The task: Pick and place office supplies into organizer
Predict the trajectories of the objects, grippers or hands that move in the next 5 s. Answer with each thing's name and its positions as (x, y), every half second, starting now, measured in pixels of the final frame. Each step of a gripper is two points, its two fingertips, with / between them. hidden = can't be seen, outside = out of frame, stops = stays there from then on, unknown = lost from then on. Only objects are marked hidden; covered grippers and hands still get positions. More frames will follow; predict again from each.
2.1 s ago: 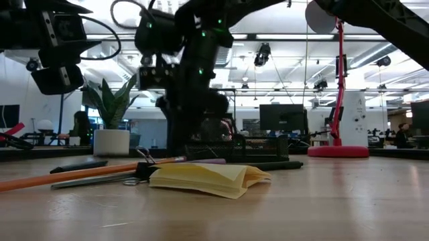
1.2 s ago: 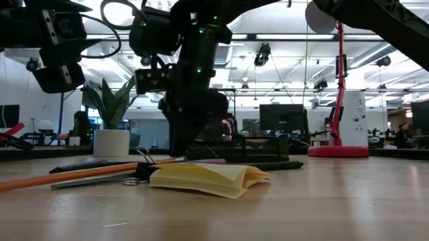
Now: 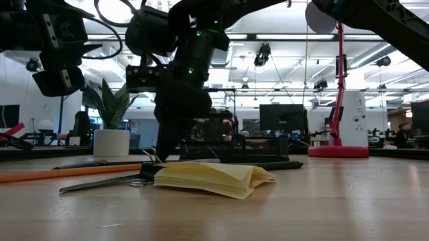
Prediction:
black pen: (136, 164) (136, 164) (143, 163) (152, 162) (163, 162) (166, 162) stops
robot's right gripper: (158, 161)/(158, 159) (166, 173)/(165, 171) (177, 175)/(176, 174) (178, 170)/(177, 169) (186, 141)/(185, 140) (180, 134)/(180, 134) (188, 161)/(183, 157) (194, 168)/(190, 166) (195, 172)/(194, 171) (194, 161)/(193, 161) (196, 144)/(196, 144)

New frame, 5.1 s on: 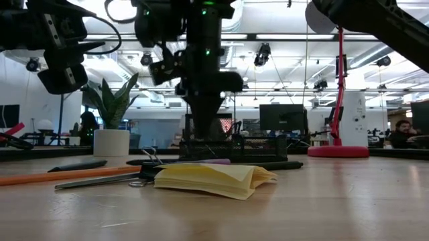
black pen: (168, 161) (168, 161) (168, 161) (168, 161) (168, 161) (168, 161) (165, 161) (162, 161) (159, 161) (158, 161) (161, 153)
robot's left gripper: (102, 42)/(96, 18) (101, 56)/(96, 32) (104, 111)/(101, 96) (126, 148)/(126, 145) (137, 155)/(137, 153) (138, 161)/(139, 161) (132, 166)/(132, 166) (121, 174)/(121, 174) (117, 178)/(117, 178) (121, 175)/(121, 175) (132, 160)/(132, 160)
robot's right gripper: (201, 138)/(201, 138) (177, 144)/(175, 142) (183, 151)/(179, 148) (192, 125)/(187, 124) (190, 123)/(185, 123) (189, 131)/(185, 130) (184, 135)/(182, 135) (193, 155)/(190, 155) (185, 164)/(182, 162) (184, 171)/(182, 169) (185, 167)/(185, 166)

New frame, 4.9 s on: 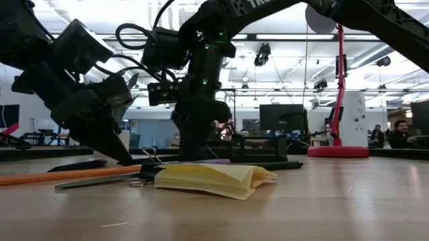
black pen: (160, 160) (166, 123) (186, 114) (210, 113) (226, 115) (230, 122) stops
robot's left gripper: (129, 166)/(129, 166) (139, 119)/(138, 114) (139, 80)/(138, 62) (138, 72)/(136, 52) (142, 76)/(141, 57) (147, 77)/(146, 58) (149, 58)/(147, 36) (145, 62)/(141, 39) (114, 95)/(108, 72) (70, 113)/(58, 88) (95, 126)/(104, 109)
robot's right gripper: (185, 170)/(185, 169) (191, 134)/(191, 134) (227, 96)/(227, 96) (234, 92)/(233, 91) (247, 106)/(246, 105) (245, 110)/(241, 108) (244, 103)/(236, 97) (223, 72)/(219, 81) (174, 67)/(176, 78) (155, 135)/(149, 134) (178, 133)/(177, 129)

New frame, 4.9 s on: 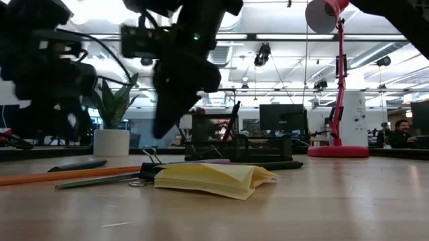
black pen: (79, 167) (79, 167) (79, 167) (69, 167) (64, 164) (69, 157) (107, 123) (169, 68) (207, 56) (222, 81) (216, 102)
robot's left gripper: (79, 133)/(86, 115) (104, 130)/(112, 124) (91, 158)/(111, 151) (89, 164)/(102, 163) (102, 163)/(103, 163) (108, 156)/(109, 156) (129, 125)/(130, 125) (192, 38)/(193, 37) (216, 34)/(216, 33) (230, 68)/(230, 67) (224, 85)/(224, 85)
robot's right gripper: (157, 136)/(156, 133) (216, 116)/(214, 113) (256, 97)/(252, 94) (252, 103)/(252, 101) (225, 111)/(227, 109) (217, 110)/(221, 107) (224, 101)/(229, 97) (258, 69)/(263, 66) (281, 67)/(286, 66) (273, 77)/(279, 77) (265, 81)/(271, 81)

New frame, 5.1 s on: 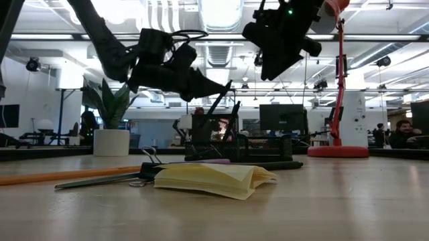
black pen: (214, 106) (219, 132) stops
black pen: (253, 166) (253, 166) (253, 166) (254, 166) (254, 166) (255, 166) (260, 166) (267, 166) (257, 166) (249, 167) (249, 167)
robot's left gripper: (222, 89)/(222, 89) (219, 84)/(220, 80) (194, 73)/(194, 65) (181, 59)/(182, 42) (183, 45)/(183, 26) (185, 48)/(185, 31) (186, 49)/(186, 33) (186, 46)/(187, 30) stops
robot's right gripper: (262, 81)/(268, 81) (253, 90)/(260, 92) (304, 126)/(298, 127) (302, 141)/(291, 141) (295, 160)/(286, 159) (291, 166)/(283, 164) (305, 179)/(295, 177) (303, 183)/(301, 182) (303, 153)/(303, 153) (290, 149)/(287, 148) (289, 158)/(274, 153)

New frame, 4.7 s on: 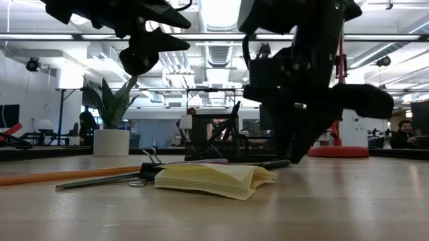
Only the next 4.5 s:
black pen: (249, 167) (250, 167) (252, 167) (256, 167) (258, 167) (257, 164) (251, 138) (236, 88) (233, 96) (226, 109)
robot's left gripper: (186, 43)/(187, 26) (186, 45)/(187, 28) (186, 46)/(187, 29) (186, 46)/(187, 30) (186, 46)/(187, 30) (186, 46)/(188, 29) (184, 38)/(185, 20) (136, 28)/(137, 10) (134, 24)/(136, 6) (136, 24)/(137, 6)
robot's right gripper: (293, 164)/(282, 160) (282, 157)/(270, 155) (278, 172)/(267, 170) (286, 178)/(277, 177) (283, 181)/(282, 181) (287, 168)/(286, 168) (270, 134)/(269, 134) (244, 85)/(243, 84) (241, 94)/(241, 93) (234, 101)/(234, 101)

